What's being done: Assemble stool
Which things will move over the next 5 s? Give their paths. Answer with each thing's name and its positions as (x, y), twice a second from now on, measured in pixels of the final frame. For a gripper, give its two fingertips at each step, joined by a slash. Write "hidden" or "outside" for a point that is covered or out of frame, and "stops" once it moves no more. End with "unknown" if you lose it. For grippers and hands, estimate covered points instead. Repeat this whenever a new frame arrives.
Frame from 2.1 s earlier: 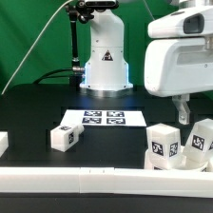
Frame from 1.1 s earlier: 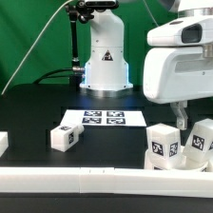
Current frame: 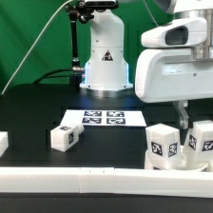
white stool leg: (201, 144) (199, 144) (197, 143) (195, 142) (195, 141) (196, 140) (193, 141) stops
gripper: (192, 127)/(211, 125) (190, 125)/(211, 126) (193, 124)/(211, 127) (198, 124)/(211, 128) (201, 123)/(210, 128) (205, 124)/(207, 129) (208, 124)/(204, 130) (209, 111)/outside (201, 112)/outside (194, 113)/outside (187, 114)/outside

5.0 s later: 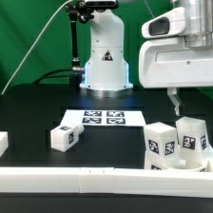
white stool leg: (192, 141) (192, 141) (192, 141) (192, 141) (192, 141) (192, 141) (192, 142) (193, 142) (193, 142) (195, 143) (198, 143)
white stool leg: (161, 145) (161, 145) (161, 145) (161, 145) (161, 145) (160, 145) (159, 145) (158, 145) stops
gripper: (187, 114)/outside (186, 116)/outside (188, 120)/outside (190, 122)/(210, 114) (188, 128)/(208, 120) (186, 133)/(206, 125) (190, 131)/(201, 127) (184, 130)/(203, 129) (185, 129)/(207, 130) (187, 128)/(208, 131) (194, 128)/(208, 132)

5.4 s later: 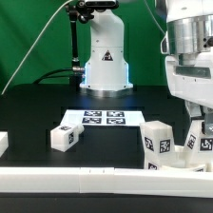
white stool leg: (158, 143) (156, 142) (154, 140) stops
gripper: (200, 128)/(209, 132) (204, 128)/(205, 133) (208, 128)/(200, 132) (211, 127)/(196, 133) (198, 108)/(192, 113) (196, 109)/(191, 114) (154, 111)/(161, 113) (148, 113)/(166, 114) (141, 115)/(178, 117) (119, 120)/(160, 121) (91, 126)/(131, 128)

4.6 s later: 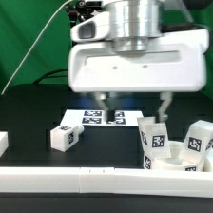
gripper: (106, 122)/(146, 124) (91, 126)/(131, 128) (60, 129)/(96, 133) (40, 131)/(74, 135) (28, 134)/(59, 140) (35, 135)/(65, 140) (40, 135)/(69, 139) (43, 134)/(71, 136) (44, 133)/(71, 136) (43, 136)/(69, 140) (49, 138)/(62, 140)

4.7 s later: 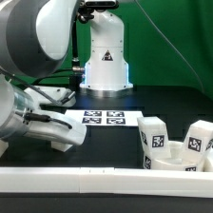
white stool leg: (66, 136) (64, 136) (75, 120) (82, 112) (86, 117) (96, 119) (98, 117) (101, 116) (108, 110) (117, 110) (119, 110)
gripper: (43, 137)/(68, 141) (49, 138)/(62, 140) (57, 121)/(71, 122) (66, 110)/(81, 112) (70, 112)/(87, 113) (79, 111)/(97, 112) (84, 106)/(104, 107) (88, 103)/(107, 105) (106, 96)/(126, 98) (110, 95)/(130, 97) (116, 95)/(136, 97)

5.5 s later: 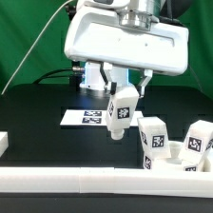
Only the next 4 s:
white stool leg: (122, 111) (124, 105) (127, 106) (144, 103) (162, 105) (179, 103) (171, 112) (173, 111) (180, 114)
gripper: (115, 93)/(134, 96) (117, 88)/(136, 90) (120, 89)/(138, 92) (138, 87)/(156, 88) (152, 89)/(170, 90) (171, 86)/(188, 87) (165, 93)/(181, 96) (169, 93)/(185, 96) (179, 96)/(194, 98)

